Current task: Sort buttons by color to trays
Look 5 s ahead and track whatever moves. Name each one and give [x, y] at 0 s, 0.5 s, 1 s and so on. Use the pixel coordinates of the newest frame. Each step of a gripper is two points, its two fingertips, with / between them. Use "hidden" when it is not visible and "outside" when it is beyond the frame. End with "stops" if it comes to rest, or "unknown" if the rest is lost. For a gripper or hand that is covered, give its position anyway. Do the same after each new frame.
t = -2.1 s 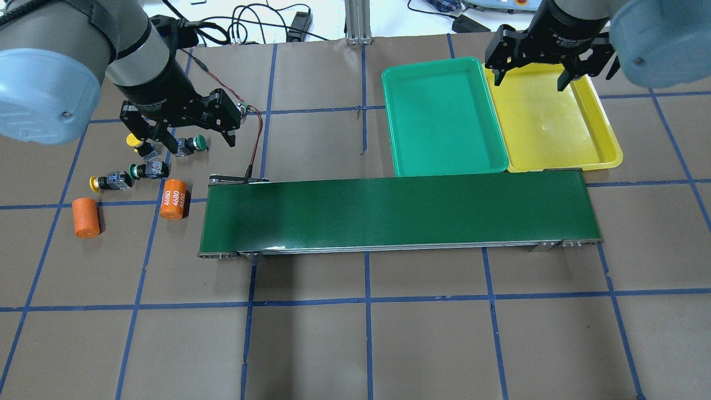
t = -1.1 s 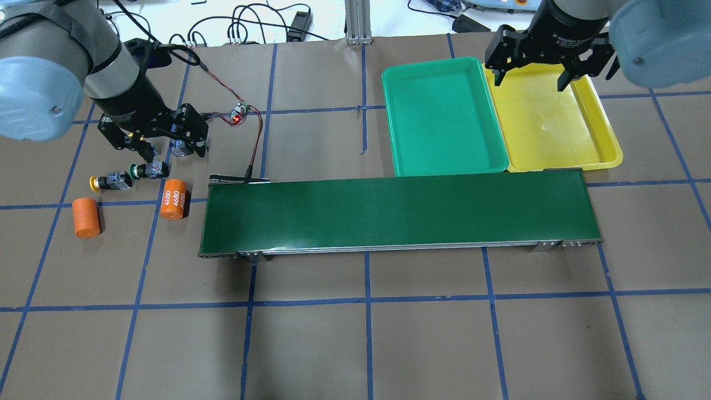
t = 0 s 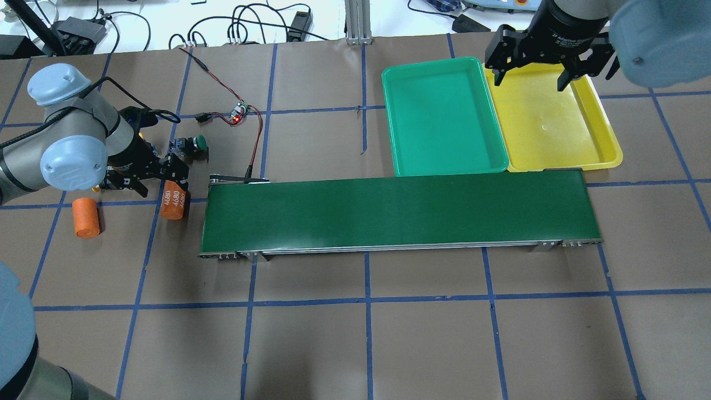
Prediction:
orange cylinder marked 4680: [173, 199] [173, 199] [170, 200] [181, 200] [205, 199] [227, 205] [247, 212] [258, 216] [268, 216] [279, 217] [288, 217]
robot's left gripper: [149, 194]/[186, 188] [156, 202]/[191, 196] [166, 205]/[185, 203] [167, 199]/[183, 204] [200, 195]/[210, 210] [233, 200]/[240, 217] [231, 190]/[246, 222] [205, 139]/[222, 167] [177, 126]/[185, 152] [180, 130]/[186, 157] [184, 130]/[190, 156]
robot's right gripper: [499, 81]/[557, 87] [499, 81]/[556, 87] [499, 81]/[556, 87] [499, 82]/[556, 87] [499, 82]/[556, 87] [501, 81]/[558, 86] [503, 79]/[562, 84] [507, 69]/[568, 74] [510, 65]/[572, 70] [511, 63]/[575, 69] [504, 61]/[566, 69]

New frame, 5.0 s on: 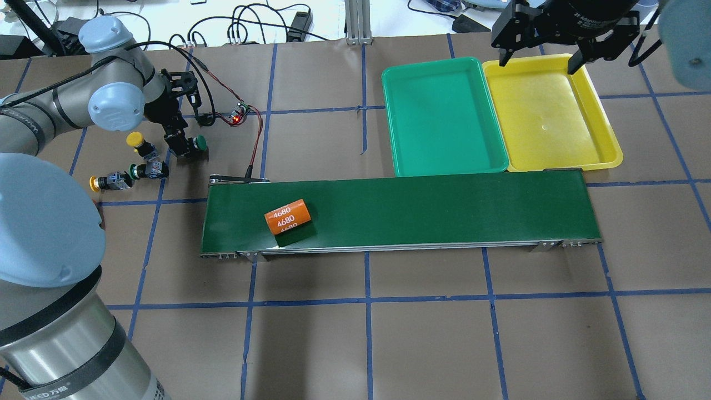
orange cylinder marked 4680: [288, 217] [298, 216] [306, 213] [316, 212] [326, 211] [335, 211] [345, 211] [354, 210] [363, 210] [372, 209] [381, 209]
green push button: [190, 144] [190, 144] [186, 142] [192, 138] [234, 186] [250, 212] [259, 213] [267, 212] [276, 212] [286, 212] [295, 211]
robot's left gripper: [184, 129]/[191, 155] [181, 139]/[188, 164] [184, 149]/[186, 158] [186, 142]/[188, 152] [228, 191]/[231, 204] [238, 204]/[243, 222] [214, 160]/[229, 193] [158, 139]/[179, 162] [125, 144]/[155, 153] [119, 157]/[144, 171] [129, 162]/[144, 181]
robot's right gripper: [504, 61]/[566, 69] [505, 73]/[568, 80] [507, 82]/[570, 87] [508, 83]/[572, 84] [509, 84]/[572, 85] [508, 85]/[572, 86] [507, 88]/[570, 89] [507, 89]/[570, 90] [507, 89]/[570, 90] [508, 90]/[571, 91] [516, 91]/[579, 90]

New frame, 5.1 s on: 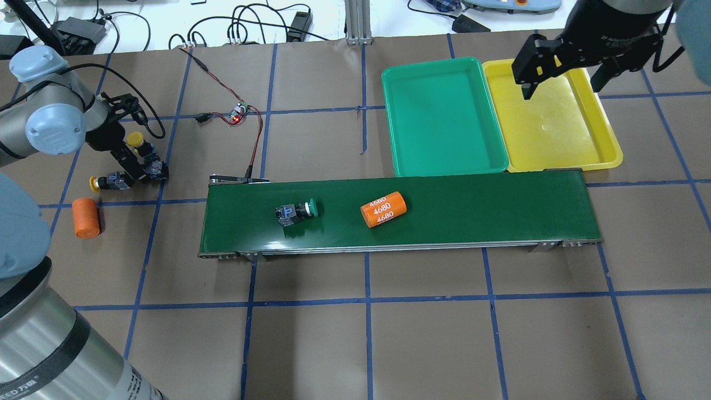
orange cylinder marked 4680: [383, 209] [393, 209] [402, 208] [410, 207] [419, 207] [427, 206] [436, 206] [445, 206] [454, 205] [463, 205] [473, 204]
green push button: [297, 211] [306, 211] [315, 210] [323, 210] [331, 210] [340, 210] [348, 209] [357, 209] [367, 209] [376, 208] [385, 208]
green push button: [149, 170] [148, 169] [148, 165] [189, 171] [229, 177] [253, 184] [265, 190] [278, 196] [289, 199] [298, 199] [308, 198]
robot's left gripper: [133, 161]/[147, 181] [145, 163]/[158, 183] [148, 165]/[155, 177] [160, 158]/[166, 171] [225, 173]/[231, 190] [261, 190]/[266, 209] [256, 175]/[268, 210] [212, 140]/[226, 170] [134, 150]/[145, 176] [108, 161]/[111, 189] [119, 163]/[122, 191]
robot's right gripper: [525, 93]/[588, 88] [603, 125]/[653, 105] [598, 170]/[625, 141] [578, 208]/[588, 171] [565, 226]/[559, 187] [558, 227]/[548, 187] [542, 222]/[529, 183] [538, 224]/[523, 185] [536, 225]/[521, 186] [534, 226]/[520, 187] [525, 223]/[511, 185]

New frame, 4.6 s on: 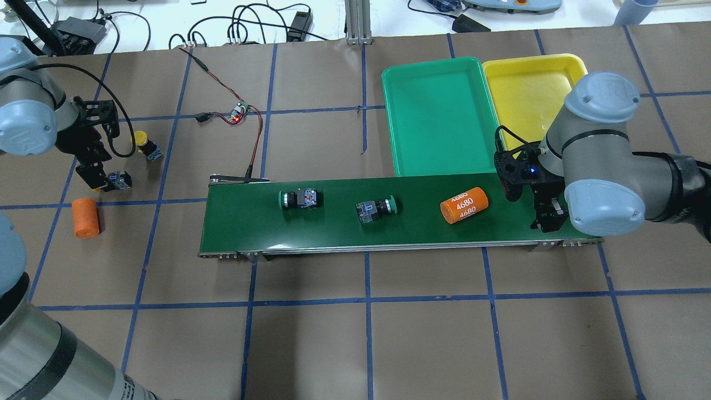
orange cylinder marked 4680: [464, 204] [474, 204] [484, 205] [491, 206] [500, 206] [510, 206] [520, 206] [529, 205] [538, 204] [548, 204] [558, 204]
green push button: [377, 208] [386, 208] [396, 208] [404, 207] [414, 207] [423, 206] [433, 206] [442, 206] [452, 206] [461, 205] [471, 204]
green push button: [299, 199] [309, 198] [318, 198] [327, 198] [336, 198] [344, 198] [354, 197] [363, 197] [372, 197] [381, 196] [390, 196]
yellow push button: [111, 181] [108, 181] [104, 181] [103, 181] [154, 178] [221, 190] [247, 205] [259, 208] [268, 209] [278, 208] [287, 208]
robot's left gripper: [108, 162]/[111, 190] [120, 163]/[124, 190] [125, 171]/[127, 183] [124, 173]/[125, 183] [180, 169]/[180, 180] [257, 182]/[257, 195] [275, 198]/[275, 211] [257, 159]/[261, 192] [191, 113]/[207, 145] [139, 131]/[162, 151] [129, 117]/[152, 135]
robot's right gripper: [534, 226]/[519, 187] [524, 223]/[509, 185] [512, 219]/[499, 182] [504, 216]/[491, 180] [506, 221]/[492, 184] [517, 224]/[505, 186] [538, 228]/[529, 190] [540, 229]/[532, 190] [539, 231]/[531, 192] stops

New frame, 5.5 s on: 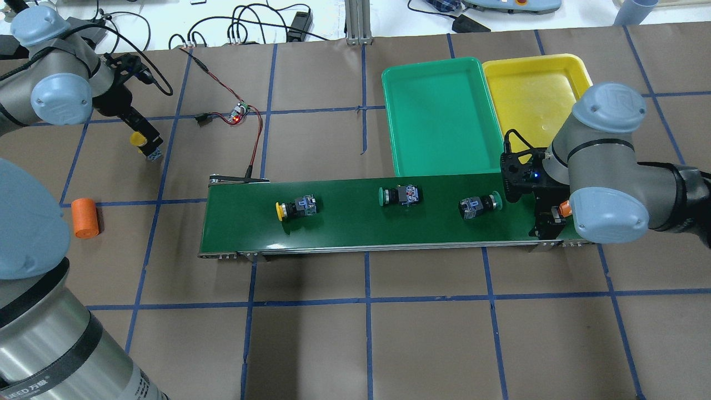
orange cylinder marked 4680: [568, 204] [574, 204] hidden hidden hidden hidden [637, 203] stops
green push button: [481, 204] [489, 205] [497, 204] [506, 204] [515, 205] [522, 205] [536, 166] [523, 138] [462, 137] stops
green push button: [400, 196] [408, 195] [416, 194] [425, 194] [434, 193] [444, 193] [453, 192] [462, 192] [470, 192] [479, 192] [488, 191]
yellow push button: [297, 208] [305, 208] [314, 207] [322, 207] [331, 206] [340, 206] [349, 206] [359, 205] [368, 204] [376, 204] [385, 204]
yellow push button: [146, 144] [146, 144] [146, 146] [148, 152] [175, 167] [236, 194] [272, 186] [264, 193] [271, 204] [282, 204] [292, 203]
robot's left gripper: [137, 126]/[159, 143] [142, 137]/[163, 154] [143, 143]/[159, 155] [146, 146]/[154, 152] [167, 163]/[175, 167] [234, 196]/[247, 195] [276, 190]/[287, 184] [263, 196]/[273, 190] [258, 200]/[276, 188] [248, 198]/[275, 181] [176, 185]/[212, 177]
robot's right gripper: [532, 233]/[525, 194] [526, 233]/[518, 194] [523, 231]/[515, 192] [518, 230]/[511, 191] [516, 230]/[509, 195] [516, 215]/[513, 201] [529, 178]/[527, 163] [515, 147]/[514, 134] [470, 143]/[467, 125] [493, 151]/[486, 117] [529, 193]/[521, 156]

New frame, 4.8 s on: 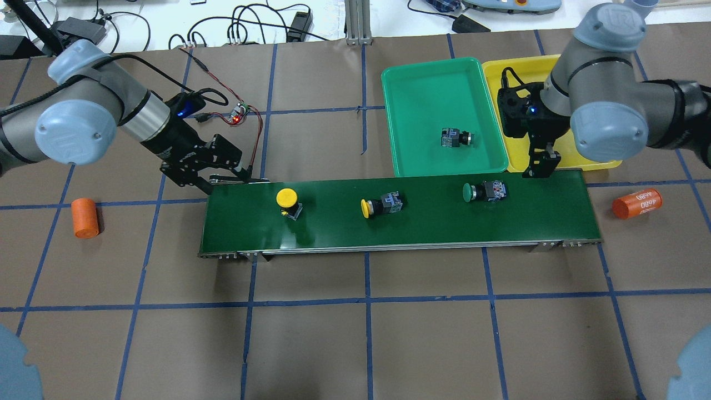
green push button: [484, 191] [493, 191] [502, 192] [508, 199] [508, 171] [481, 152] [463, 157] stops
yellow push button: [382, 204] [391, 204] [400, 204] [409, 203] [418, 203] [427, 202] [436, 202] [445, 202] [455, 202] [464, 201] [473, 201]
yellow push button: [289, 203] [298, 202] [307, 202] [316, 202] [325, 202] [334, 201] [344, 201] [352, 201] [362, 201] [371, 200] [380, 200]
plain orange cylinder: [86, 218] [86, 218] [86, 218] [86, 218] [86, 218] [86, 218] [96, 204] [145, 192] [205, 196] [258, 203] [270, 210]
robot's left gripper: [215, 191]/[246, 178] [110, 182]/[148, 177] [60, 196]/[95, 191] [56, 206]/[91, 198] [67, 222]/[101, 209] [84, 222]/[102, 215] [92, 211]/[111, 199] [139, 203]/[158, 187] [201, 214]/[216, 197] [256, 216]/[264, 197] [258, 224]/[268, 202]
robot's right gripper: [524, 174]/[517, 138] [526, 216]/[518, 179] [523, 218]/[516, 183] [521, 212]/[517, 190] [520, 183]/[517, 166] [488, 159]/[486, 143] [476, 159]/[472, 139] [516, 157]/[509, 122] [556, 198]/[546, 159] [558, 221]/[547, 180] [551, 226]/[541, 186]

